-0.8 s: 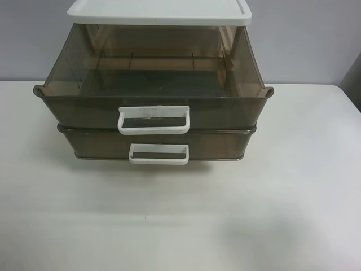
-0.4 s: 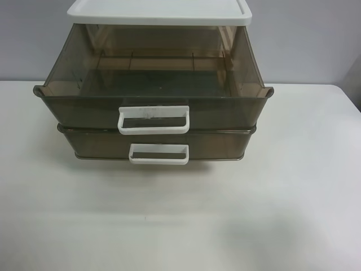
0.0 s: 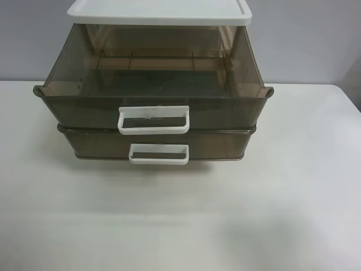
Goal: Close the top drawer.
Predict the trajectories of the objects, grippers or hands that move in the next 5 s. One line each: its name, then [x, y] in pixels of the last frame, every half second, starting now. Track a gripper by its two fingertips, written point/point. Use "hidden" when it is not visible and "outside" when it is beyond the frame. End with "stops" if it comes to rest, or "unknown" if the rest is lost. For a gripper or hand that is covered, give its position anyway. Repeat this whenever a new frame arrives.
smoky translucent drawer with white handle: [155, 78] [155, 78] [155, 78] [156, 76] [156, 74] [157, 67] [159, 57] [160, 50] [160, 47] [161, 44] [161, 43]
black robot gripper: outside outside [189, 166]/[203, 178] [160, 182]/[175, 191] [131, 197]/[147, 204] [121, 185]/[136, 190] [119, 149]/[132, 154] [113, 120]/[125, 126] [125, 97]/[138, 102] [143, 75]/[155, 79] [214, 50]/[225, 59]

